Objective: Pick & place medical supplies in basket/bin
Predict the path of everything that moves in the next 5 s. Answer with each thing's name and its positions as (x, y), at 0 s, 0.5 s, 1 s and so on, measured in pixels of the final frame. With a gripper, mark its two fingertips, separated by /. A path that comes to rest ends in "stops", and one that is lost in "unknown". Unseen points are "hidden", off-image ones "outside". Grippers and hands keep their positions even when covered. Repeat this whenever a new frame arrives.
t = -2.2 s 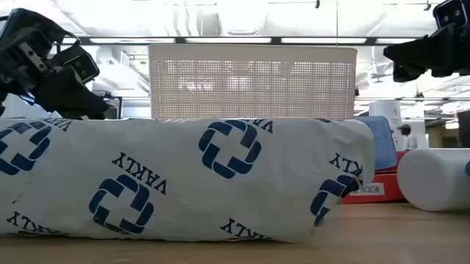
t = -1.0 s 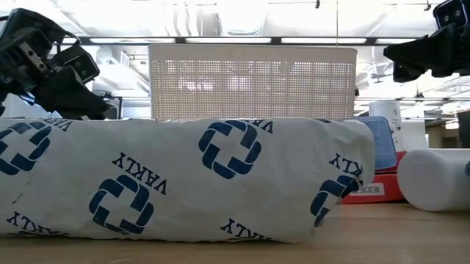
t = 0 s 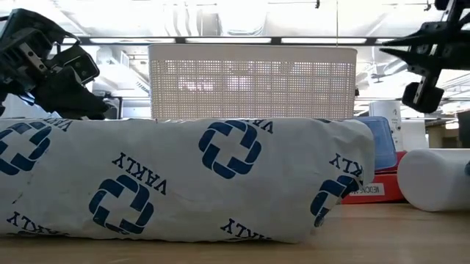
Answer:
red bandage roll: (394, 166) (394, 166) (394, 166) (394, 166) (394, 166) (394, 166) (397, 159) (401, 147) (406, 135) (314, 27) hidden
robot's right gripper: (380, 47)/(380, 47) (371, 63)/(371, 63) (420, 113)/(421, 113) (458, 109)/(459, 109) (432, 124)/(432, 125) (408, 148)/(409, 148) (384, 158)/(392, 159) (372, 190)/(386, 187) (382, 150)/(385, 151) (300, 12)/(304, 17) (256, 35)/(266, 48)

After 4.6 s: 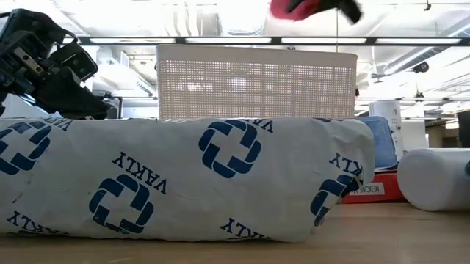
robot's left gripper: (103, 118)/(103, 118) (103, 118)/(103, 118) (116, 102)/(116, 102) (108, 89)/(108, 89) (93, 91)/(93, 91) (84, 108)/(89, 106) (74, 123)/(111, 115) (86, 149)/(120, 138) (84, 168)/(118, 153) (48, 162)/(88, 150) (22, 165)/(70, 155)
robot's right gripper: (286, 18)/(290, 22) (253, 32)/(265, 46) (266, 29)/(280, 42) (278, 39)/(290, 49) (311, 57)/(325, 61) (322, 59)/(333, 58) (333, 50)/(346, 47) (347, 46)/(364, 40) (350, 60)/(367, 52) (349, 66)/(365, 60) (349, 66)/(365, 60)

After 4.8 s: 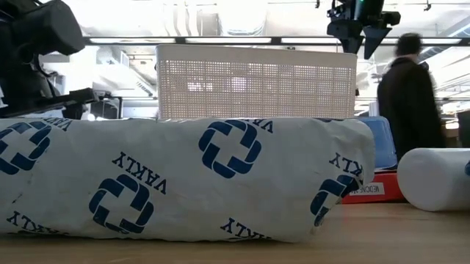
Vakly wrapped gauze roll: (176, 179) (176, 179) (176, 179) (176, 179) (176, 179) (176, 179) (176, 179) (176, 179) (177, 179) (182, 180) (187, 180)
robot's left gripper: (31, 159)/(76, 147) (7, 171)/(56, 167) (91, 115)/(119, 108) (176, 22)/(195, 13) (236, 54)/(249, 41) (218, 64)/(235, 50) (173, 33)/(182, 9) (87, 85)/(90, 68) (102, 131)/(113, 119) (114, 151)/(130, 147) (91, 174)/(103, 179)
robot's right gripper: (349, 66)/(365, 60) (351, 68)/(365, 61) (353, 67)/(366, 60) (340, 64)/(356, 60) (342, 55)/(359, 54) (339, 51)/(355, 53) (338, 53)/(352, 57) (347, 48)/(359, 53) (363, 41)/(379, 46) stops

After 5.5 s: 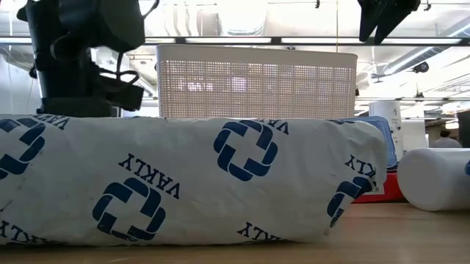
orange pill bottle: hidden (90, 109) hidden (200, 29) hidden hidden hidden hidden hidden hidden hidden
robot's left gripper: (86, 175)/(89, 181) (90, 93)/(92, 81) outside (222, 57)/(229, 43) (190, 37)/(200, 20) (103, 42)/(129, 29) outside outside outside outside outside
robot's right gripper: (362, 42)/(375, 45) (362, 42)/(375, 45) (360, 42)/(376, 45) (341, 29)/(361, 39) (331, 26)/(349, 35) (330, 33)/(351, 35) (314, 30)/(333, 32) (313, 31)/(332, 32) (317, 33)/(336, 32) (316, 41)/(334, 38) (311, 49)/(329, 45)

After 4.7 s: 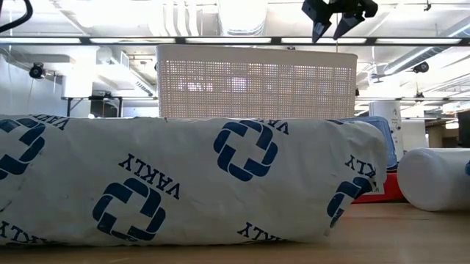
small white bottle: hidden hidden hidden (133, 33) (190, 10) hidden hidden hidden hidden hidden hidden
robot's left gripper: outside outside outside (125, 42)/(137, 32) (193, 12)/outside (200, 48)/(211, 31) (87, 47)/(103, 36) (114, 92)/(98, 88) (135, 123)/(116, 128) (148, 154)/(123, 168) (134, 172)/(113, 183)
robot's right gripper: (314, 43)/(333, 40) (308, 46)/(326, 43) (298, 20)/(317, 23) (291, 8)/(308, 15) outside/(305, 7) (289, 6)/(304, 13) (289, 16)/(306, 23) (285, 20)/(300, 25) stops

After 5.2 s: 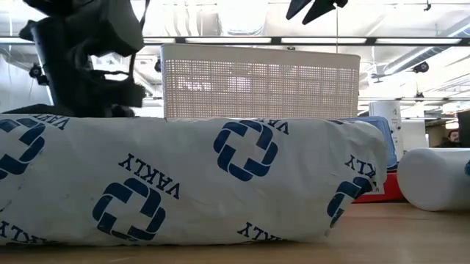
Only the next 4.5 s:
robot's left gripper: (111, 173)/(94, 181) (104, 158)/(92, 163) (143, 133)/(134, 141) (158, 140)/(142, 149) (154, 156)/(136, 164) (146, 159)/(134, 162) (143, 160)/(128, 163) (142, 151)/(129, 157) (156, 155)/(140, 163) (152, 169)/(141, 174)

